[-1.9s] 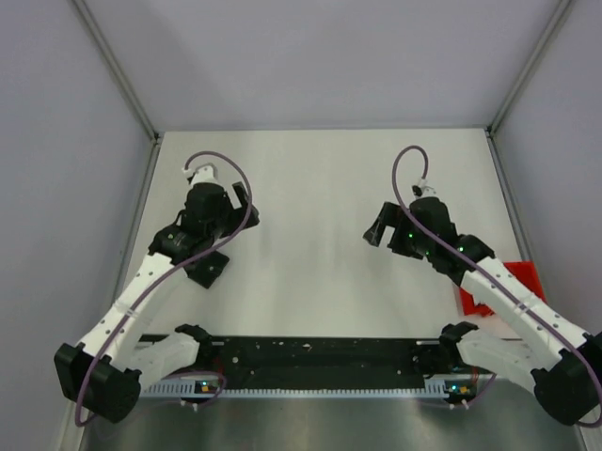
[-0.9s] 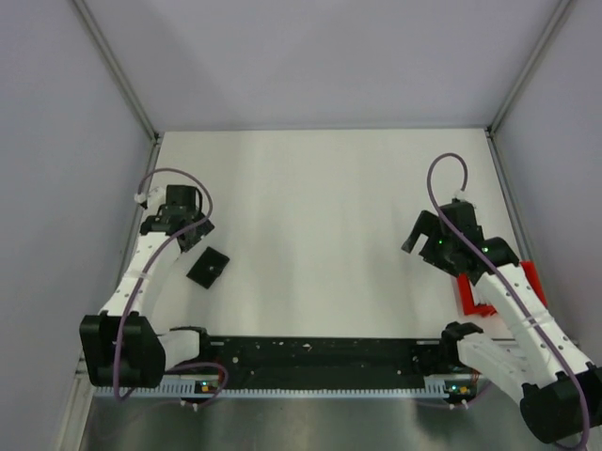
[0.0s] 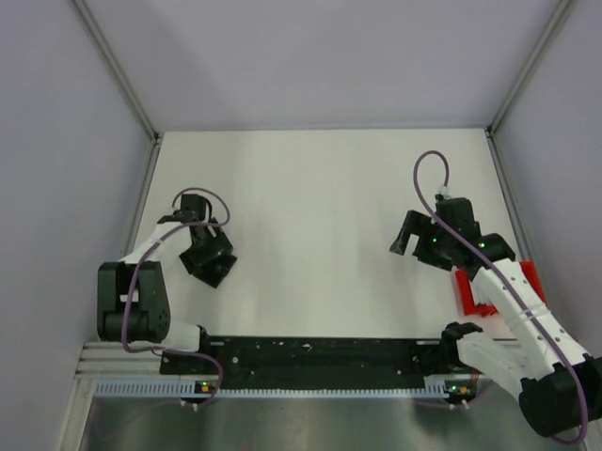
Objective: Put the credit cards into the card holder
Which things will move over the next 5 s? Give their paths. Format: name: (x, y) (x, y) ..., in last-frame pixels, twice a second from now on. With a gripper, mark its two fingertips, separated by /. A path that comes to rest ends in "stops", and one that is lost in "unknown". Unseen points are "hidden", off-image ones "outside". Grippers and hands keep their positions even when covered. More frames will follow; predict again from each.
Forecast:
black card holder: (214, 268) (248, 268) (278, 271) (278, 272) (278, 272) (278, 272) (278, 272) (284, 270) (299, 267) stops
red plastic bin: (500, 288) (500, 288) (499, 288) (490, 285) (473, 273) (440, 243) (421, 223) (424, 217) stops
silver credit card: hidden hidden hidden (486, 286) (473, 274) (440, 243) (421, 223) hidden (420, 221) stops
robot's left gripper: (204, 271)/(228, 256) (237, 268)/(262, 260) (267, 270)/(293, 262) (264, 261)/(291, 255) (261, 262)/(289, 257) (258, 264)/(285, 259) (247, 261)/(278, 256) (259, 275)/(285, 270) (278, 271)/(298, 269) (280, 271)/(297, 269) (285, 270)/(297, 270)
robot's right gripper: (393, 248)/(423, 259) (431, 242)/(461, 262) (473, 254)/(499, 283) (472, 255)/(493, 283) (437, 246)/(462, 266) (393, 214)/(417, 231) (390, 191)/(417, 205) (343, 260)/(364, 263) (330, 271)/(347, 270) (313, 259)/(327, 264) (312, 257)/(314, 259)

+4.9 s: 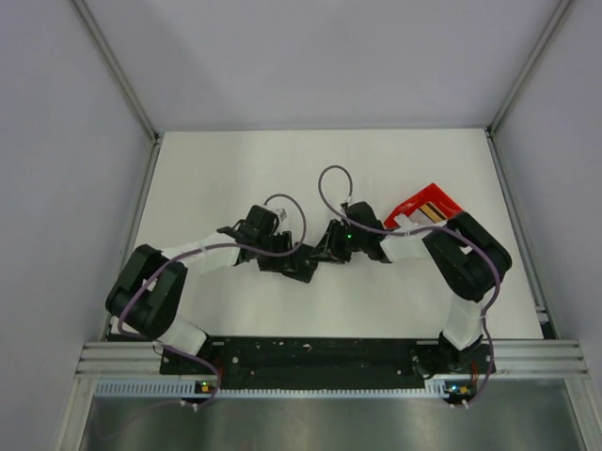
black card holder: (302, 263) (307, 269) (312, 266) (315, 261) (315, 258) (315, 271) (315, 284) (315, 285) (313, 288) (310, 292) (308, 295)
robot's left gripper: (284, 270)/(296, 270) (277, 268)/(300, 266) (289, 273)/(310, 270) (306, 269)/(316, 269) (306, 266)/(307, 266) (306, 286)/(307, 286) (309, 290)/(310, 290) (309, 290)/(310, 290) (306, 293)/(307, 293) (304, 297)/(304, 297) (301, 299)/(302, 299)
robot's right gripper: (310, 256)/(315, 259) (317, 263)/(317, 263) (324, 264)/(324, 264) (325, 256)/(325, 256) (334, 262)/(338, 262) (340, 277)/(347, 276) (328, 289)/(334, 288) (322, 285)/(327, 284) (317, 290)/(321, 289) (311, 296)/(314, 295) (310, 297)/(310, 297)

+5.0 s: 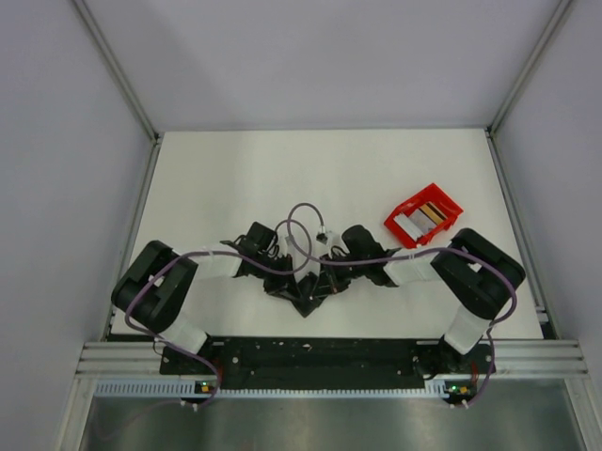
black card holder: (309, 295) (306, 299) (304, 303) (303, 306) (301, 307) (300, 307) (303, 275) (300, 271) stops
robot's left gripper: (301, 299)/(302, 298) (300, 300)/(301, 300) (298, 305)/(299, 305) (297, 308)/(298, 308) (294, 309)/(295, 308) (293, 308)/(295, 308) (296, 282)/(297, 282) (277, 270)/(296, 265) (254, 268)/(266, 264) (261, 265)/(275, 262) (277, 267)/(281, 266)
robot's right gripper: (311, 297)/(311, 297) (309, 299)/(309, 299) (308, 307)/(308, 307) (306, 314)/(306, 314) (303, 317)/(305, 313) (305, 322)/(307, 319) (311, 342)/(312, 340) (324, 312)/(334, 306) (289, 267)/(296, 265) (306, 279)/(312, 278) (315, 269)/(321, 269)

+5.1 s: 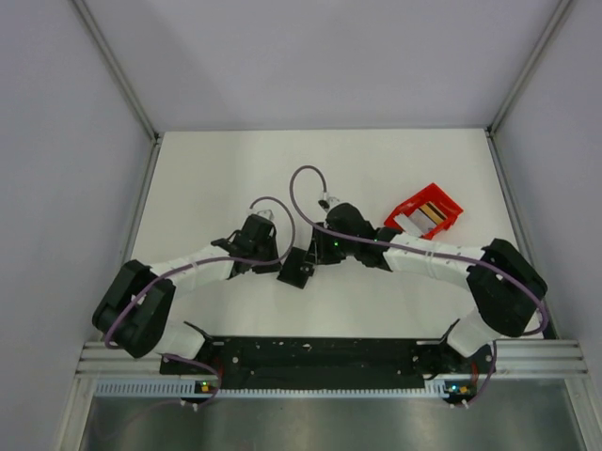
red plastic bin: (424, 217) (424, 217) (424, 217) (424, 217) (422, 219) (421, 223) (417, 233) (409, 243) (408, 244) (405, 245) (403, 246)
silver credit card: (420, 221) (420, 221) (420, 221) (420, 221) (420, 221) (419, 225) (414, 235) (406, 245) (404, 246) (402, 247) (399, 248)
robot's left gripper: (279, 267)/(281, 267) (283, 269)/(284, 269) (283, 274)/(283, 274) (271, 267)/(285, 264) (274, 257)/(291, 255) (275, 258)/(293, 256) stops
robot's right gripper: (305, 259)/(310, 259) (297, 268)/(302, 267) (320, 274)/(325, 274) (335, 250)/(348, 249) (399, 206)/(424, 212) (395, 218)/(419, 223) (383, 229)/(406, 236) (373, 231)/(396, 238) (373, 245)/(393, 248) (373, 243)/(389, 245) (374, 240)/(388, 242)

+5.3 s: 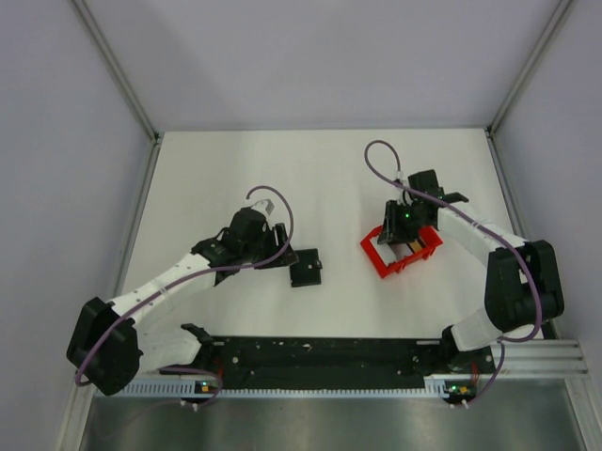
red plastic bin: (402, 247) (398, 248) (390, 251) stops
silver credit card: (398, 248) (395, 249) (390, 242) hidden hidden hidden (350, 281) (348, 276) (307, 257) (317, 263) (326, 268)
robot's left gripper: (280, 261)/(297, 259) (281, 262)/(298, 259) (282, 262)/(299, 259) (282, 262)/(299, 259) (263, 257)/(281, 253) (254, 259)/(272, 253) (252, 260)/(270, 254) (252, 260)/(270, 254) (249, 262)/(268, 256) (256, 265)/(276, 260) (261, 267)/(279, 263)
robot's right gripper: (378, 242)/(386, 243) (383, 243)/(384, 243) (390, 237)/(390, 237) (390, 228)/(390, 228) (354, 249)/(354, 249) (344, 268)/(344, 268) (347, 276)/(348, 275) (343, 269)/(343, 269) (305, 257)/(305, 257) (313, 260)/(313, 260) (326, 261)/(326, 261)

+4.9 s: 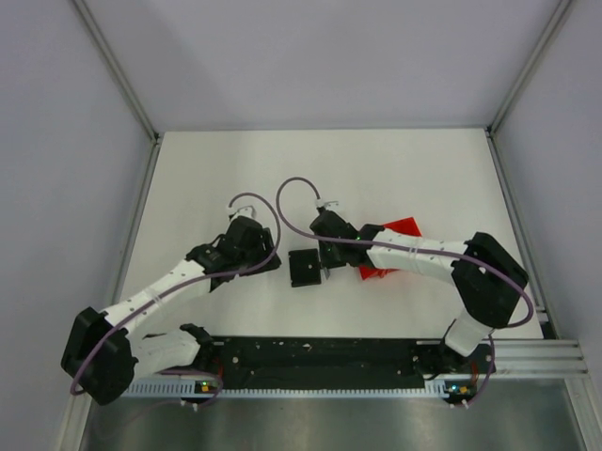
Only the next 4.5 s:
black card holder: (305, 268) (305, 268) (302, 268) (298, 268) (296, 268) (292, 269) (284, 270) (279, 270) stops
silver credit card: (325, 268) (325, 268) (322, 268) (315, 270) (305, 274) (296, 274) (288, 272) (282, 269) stops
robot's left gripper: (260, 266)/(279, 262) (269, 273)/(286, 269) (280, 277)/(285, 276) (281, 281)/(285, 280) (285, 280)/(286, 280) (277, 281)/(277, 281) (271, 283)/(271, 283) (246, 288)/(257, 283) (255, 272)/(271, 263) (254, 269)/(268, 262)
robot's right gripper: (325, 261)/(325, 261) (324, 264)/(324, 264) (321, 267)/(321, 267) (313, 265)/(313, 265) (301, 265)/(301, 265) (285, 268)/(285, 268) (278, 273)/(278, 273) stops

